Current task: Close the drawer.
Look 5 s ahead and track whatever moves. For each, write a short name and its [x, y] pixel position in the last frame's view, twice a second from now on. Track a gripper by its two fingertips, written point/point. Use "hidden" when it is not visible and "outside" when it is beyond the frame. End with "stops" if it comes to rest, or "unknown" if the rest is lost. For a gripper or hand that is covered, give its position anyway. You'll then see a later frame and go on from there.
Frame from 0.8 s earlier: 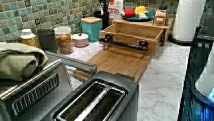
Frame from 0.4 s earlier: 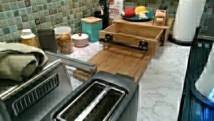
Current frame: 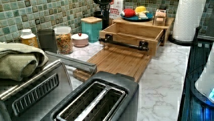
wooden drawer with black handle: [131, 38] [131, 38] [131, 38] [131, 38] [131, 38] [132, 38] [133, 37] [137, 34] [141, 30] stops
black robot gripper: [105, 22]/[107, 21] [106, 30]/[107, 29] [107, 38]/[108, 37] [109, 44]/[111, 43] [113, 49]/[115, 48] [117, 48]/[118, 47] [121, 48]/[122, 47] [125, 45]/[127, 44] [132, 38]/[133, 37] stops

